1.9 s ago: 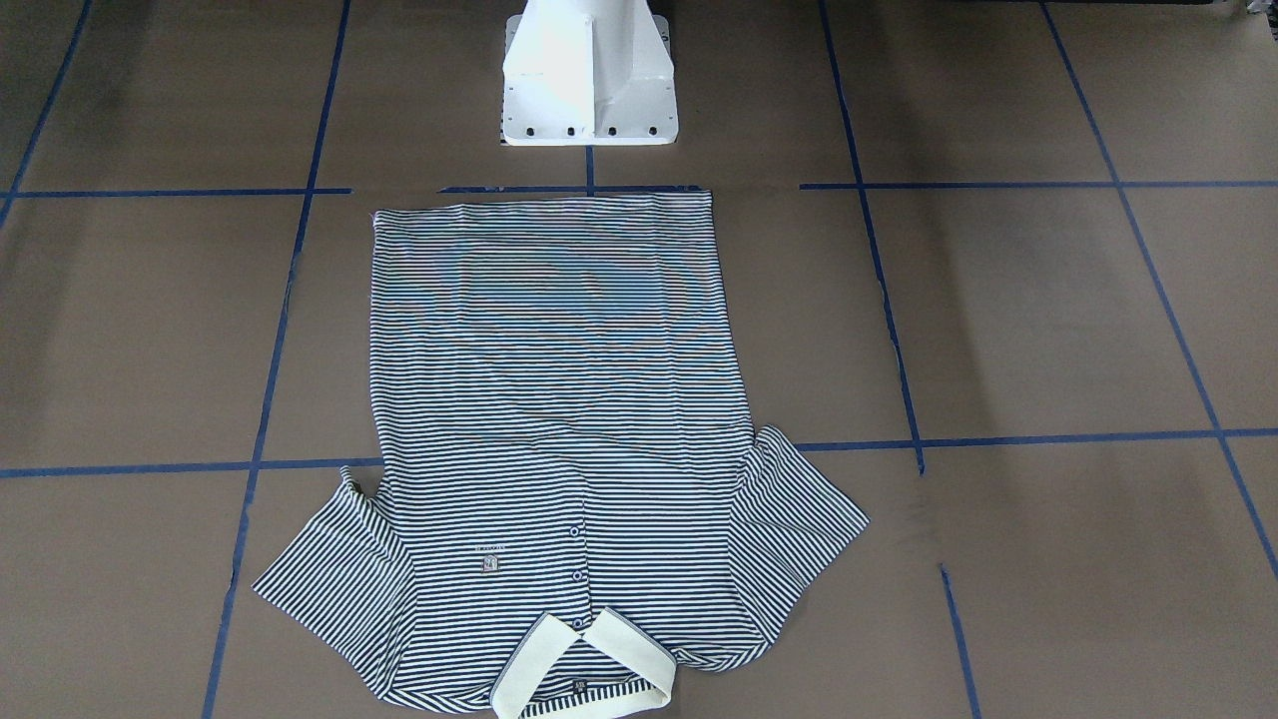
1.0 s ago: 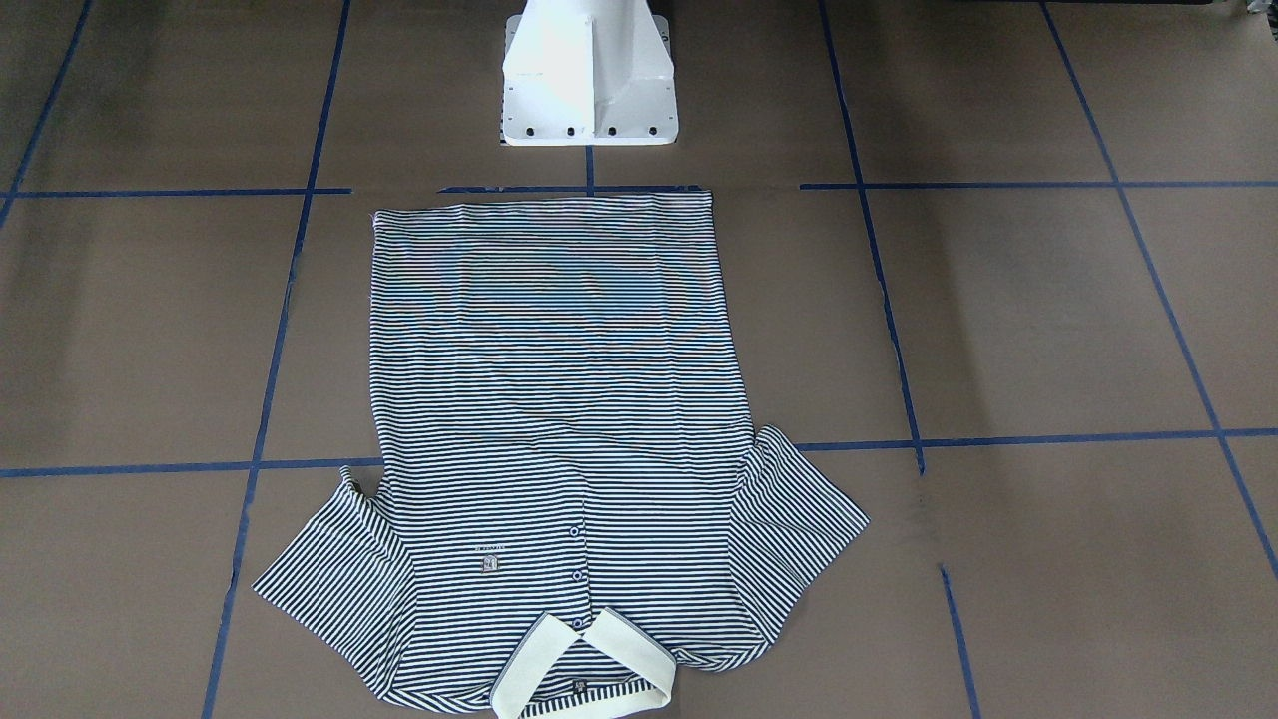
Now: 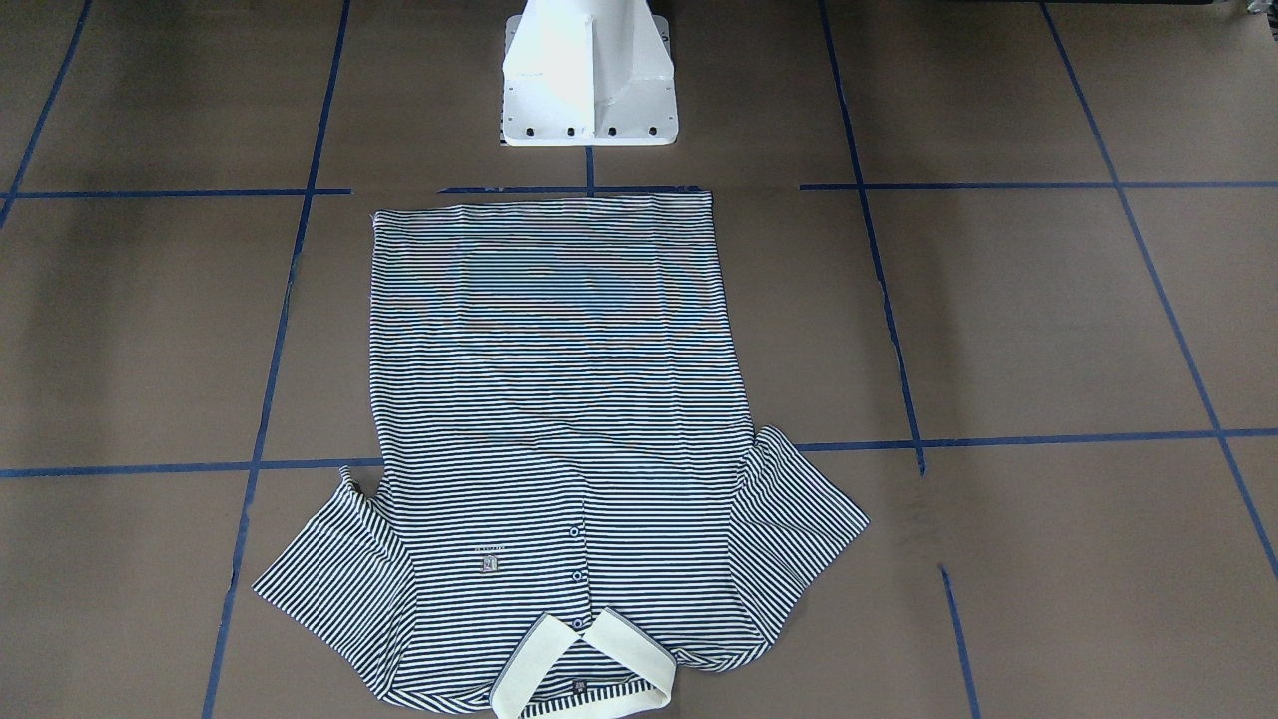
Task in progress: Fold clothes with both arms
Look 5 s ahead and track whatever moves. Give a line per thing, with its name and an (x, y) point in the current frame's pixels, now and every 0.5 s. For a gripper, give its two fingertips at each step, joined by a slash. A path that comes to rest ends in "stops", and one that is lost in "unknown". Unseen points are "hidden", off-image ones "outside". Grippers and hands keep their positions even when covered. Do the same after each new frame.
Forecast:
robot's right gripper: outside outside (206, 588)/(153, 591) (259, 589)/(208, 591) (281, 592)/(233, 593) (286, 587)/(242, 587) (283, 587)/(244, 587) (268, 588)/(266, 588) (286, 590)/(286, 590) (418, 578)/(418, 578) (480, 579)/(480, 579)

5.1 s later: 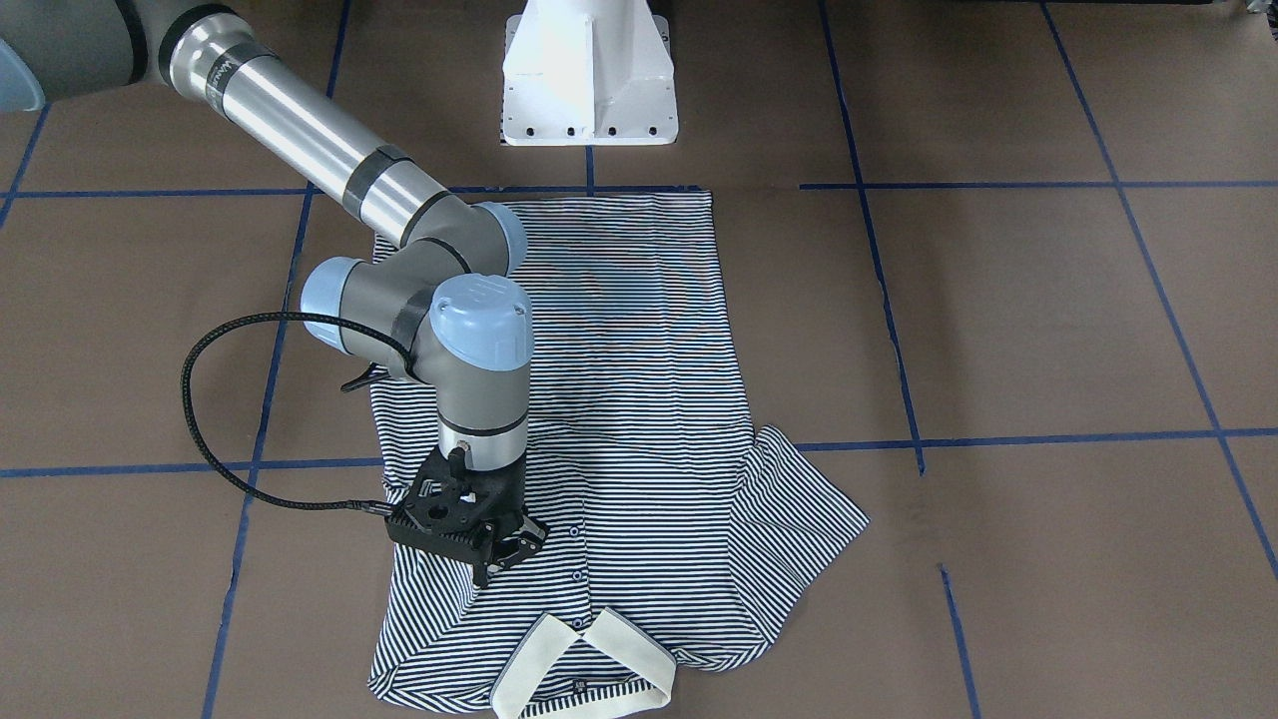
robot's left gripper: outside outside outside outside/(1199, 401) (1060, 487)/(984, 461) (939, 516)/(887, 514) (895, 517)/(849, 520) (874, 511)/(831, 513) (871, 515)/(830, 516) (870, 517)/(834, 517) (841, 520)/(840, 520)
robot's right gripper: (484, 580)/(484, 580) (485, 586)/(483, 586) (495, 606)/(426, 594) (303, 618)/(197, 624) (88, 590)/outside (65, 584)/outside stops

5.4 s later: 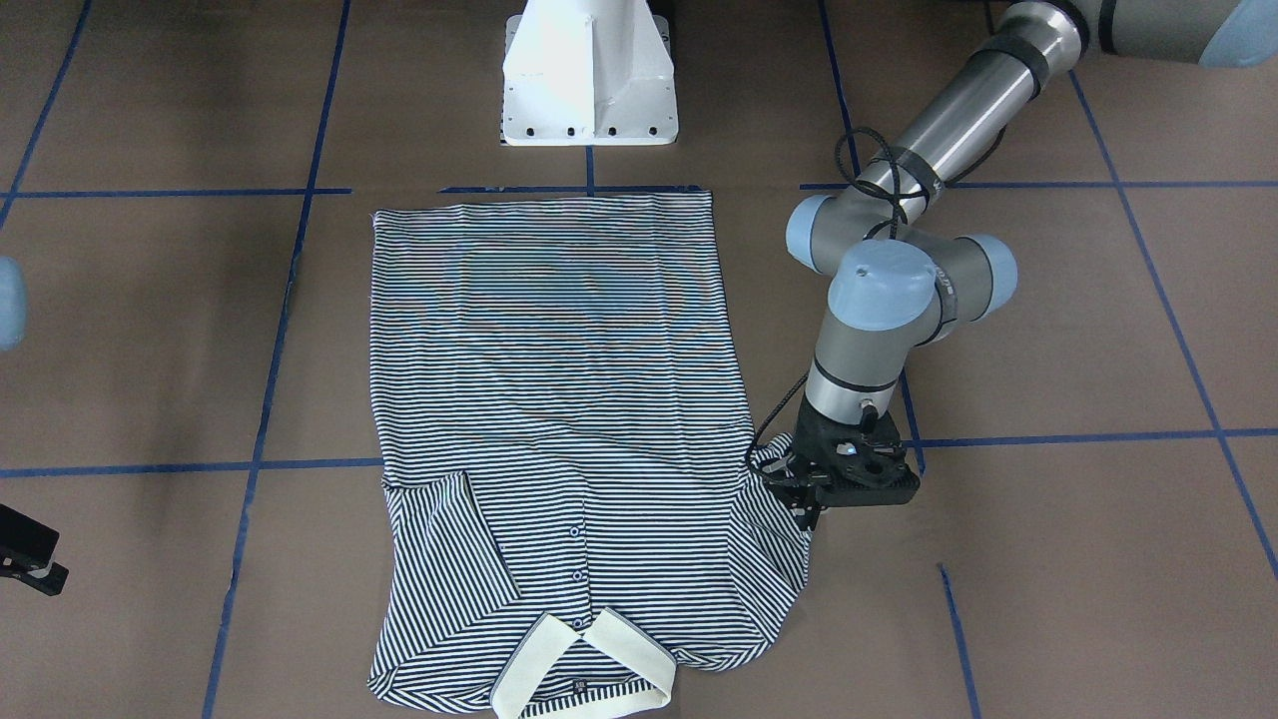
robot's left gripper: (804, 525)/(803, 525) (707, 509)/(705, 509) (680, 517)/(672, 519) (711, 471)/(638, 470) (736, 357)/(658, 341) (719, 247)/(651, 234) (704, 201)/(653, 197) (714, 203)/(682, 202) stops
robot's right gripper: (58, 585)/outside (60, 585)/outside (72, 583)/outside (162, 551)/(65, 564) (293, 361)/(219, 366) (363, 230)/(302, 228) (392, 210)/(333, 209) stops

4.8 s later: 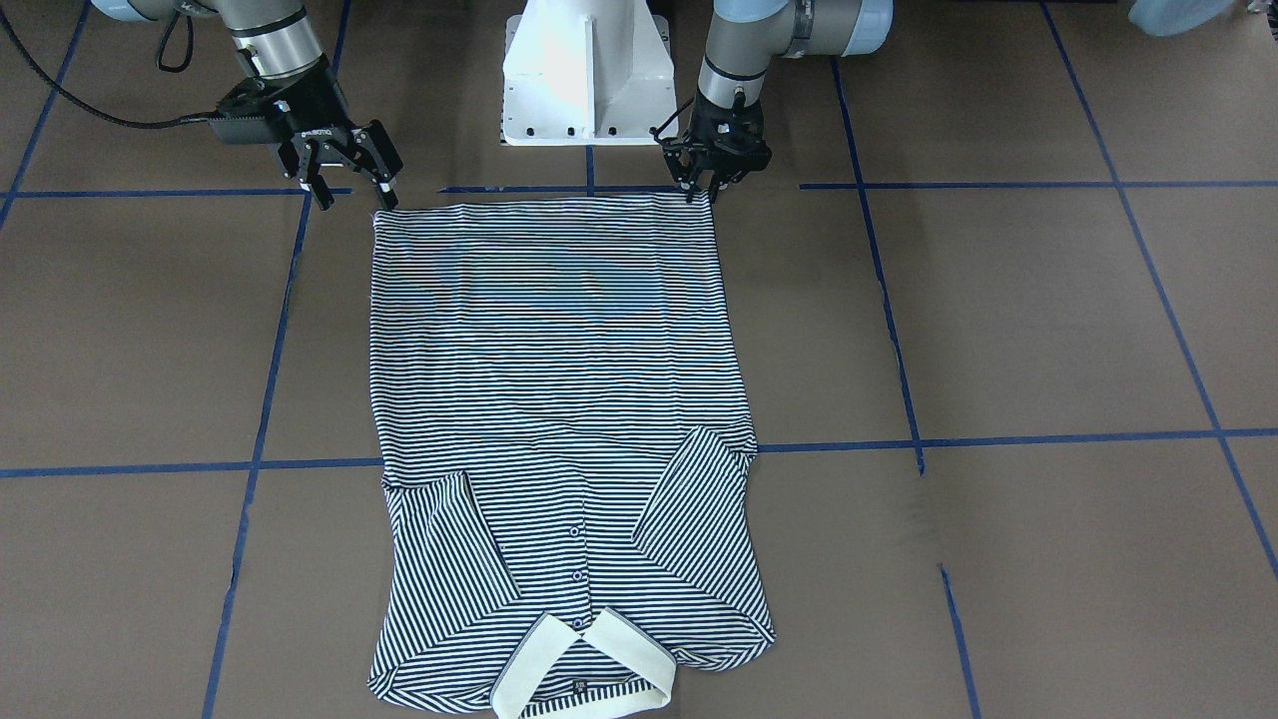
striped polo shirt: (565, 451) (565, 451) (565, 451) (565, 451) (565, 451) (565, 451) (565, 451) (565, 444) (565, 436) (566, 427) (568, 413)
robot's left gripper: (708, 202)/(688, 201) (700, 202)/(697, 201) (701, 200)/(700, 200) (702, 202)/(701, 202) (702, 204)/(701, 204) (702, 205)/(701, 205) (703, 205)/(701, 205) (703, 206)/(701, 206) (704, 204)/(703, 204) (726, 134)/(724, 134) (738, 68)/(736, 68)
robot's right gripper: (392, 210)/(333, 208) (392, 209)/(333, 208) (392, 210)/(334, 209) (397, 224)/(343, 221) (401, 226)/(358, 224) (407, 228)/(370, 226) (405, 230)/(374, 228) (392, 232)/(385, 231) (388, 228)/(388, 228) (378, 177)/(377, 177) (356, 93)/(355, 93)

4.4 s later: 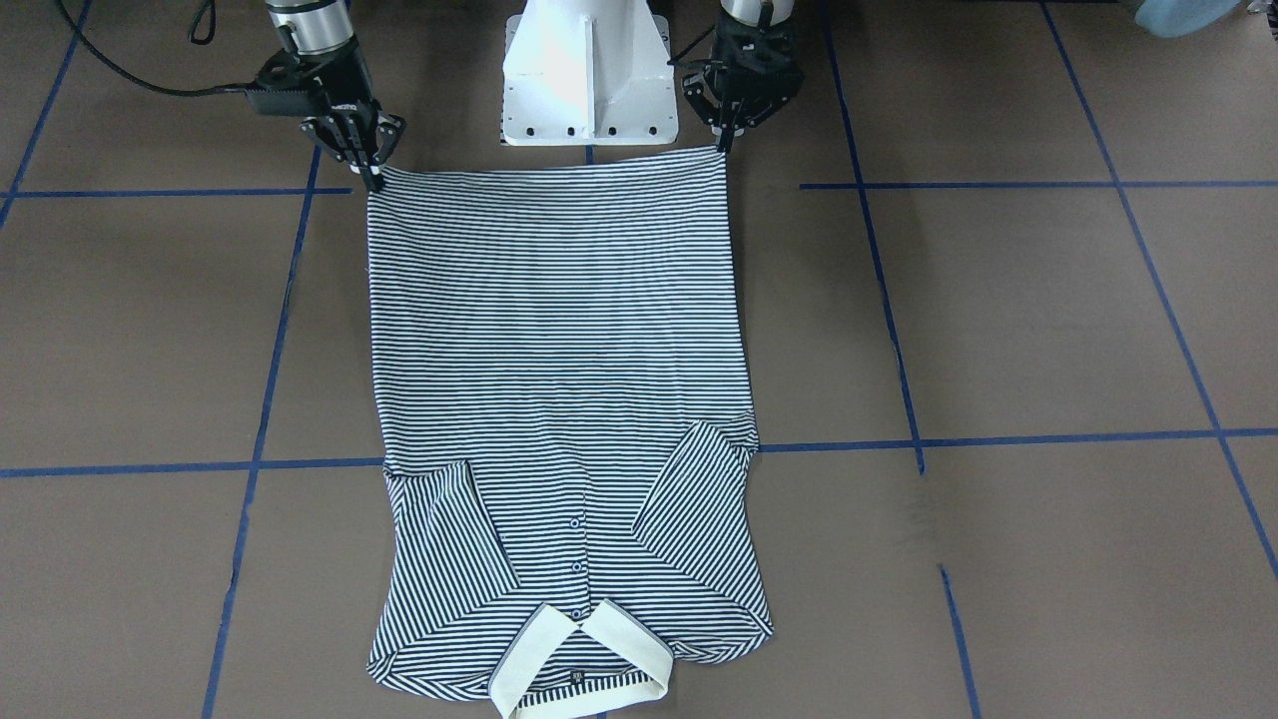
striped polo shirt: (565, 429) (568, 415) (570, 401) (572, 409) (574, 440) (575, 462) stops
robot's left gripper: (722, 151)/(721, 151) (737, 70)/(735, 70) (744, 119)/(743, 119) (756, 230)/(754, 230) (761, 355)/(759, 355) (770, 465)/(769, 465) (784, 505)/(783, 505) (813, 500)/(774, 495) (822, 426)/(749, 405) (783, 350)/(733, 341) (754, 338)/(730, 334)
robot's right gripper: (380, 190)/(379, 190) (358, 101)/(357, 101) (374, 124)/(373, 124) (355, 248)/(354, 248) (349, 410)/(348, 409) (378, 526)/(377, 525) (391, 536)/(390, 535) (392, 549)/(346, 537) (343, 567)/(255, 562) stops

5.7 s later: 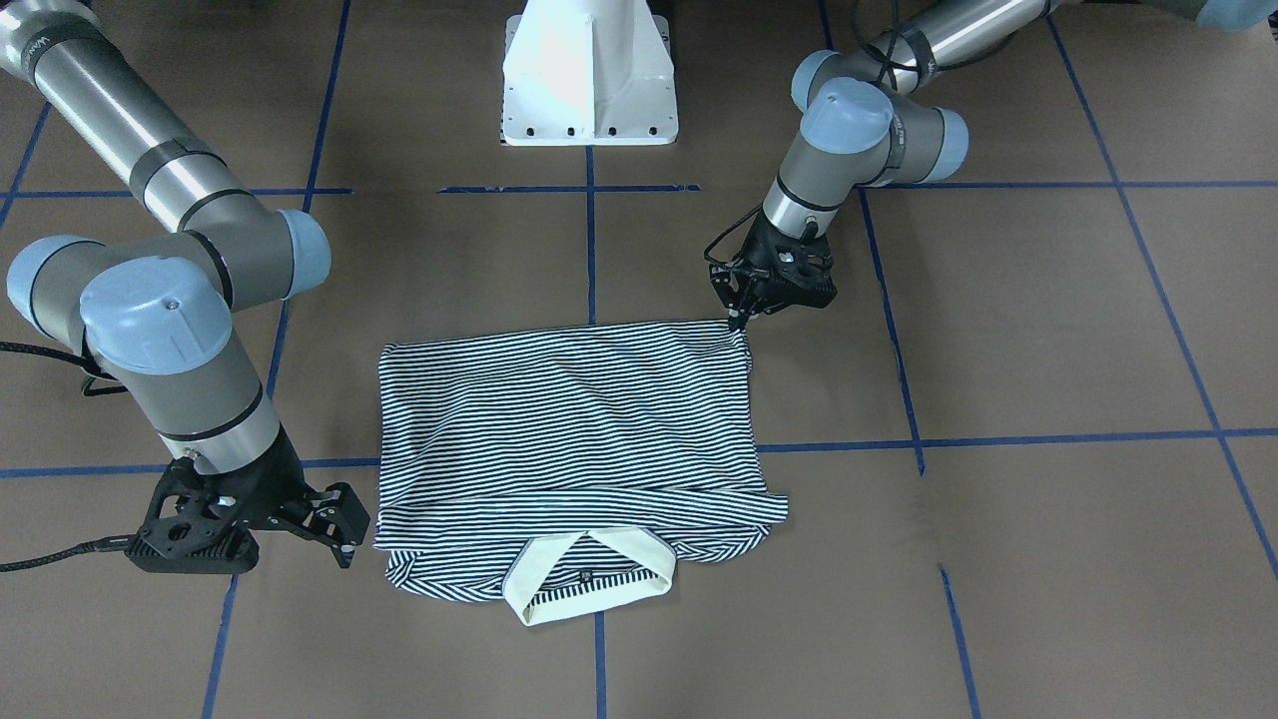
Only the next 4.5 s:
striped polo shirt: (575, 463) (633, 482) (691, 500) (731, 519) (745, 529) stops
robot's left gripper: (735, 329)/(730, 328) (770, 354)/(769, 353) (915, 491)/(914, 491) (964, 622)/(962, 622) (1058, 653)/(993, 642) (1082, 645)/(985, 623) (1081, 644)/(984, 622) (1079, 643)/(982, 621) stops
robot's right gripper: (346, 561)/(258, 560) (346, 561)/(258, 560) (346, 561)/(259, 559) (350, 562)/(262, 559) (450, 550)/(373, 538) (570, 523)/(521, 508) (595, 478)/(539, 460) (588, 464)/(540, 448) (576, 453)/(533, 439) (581, 437)/(540, 424)

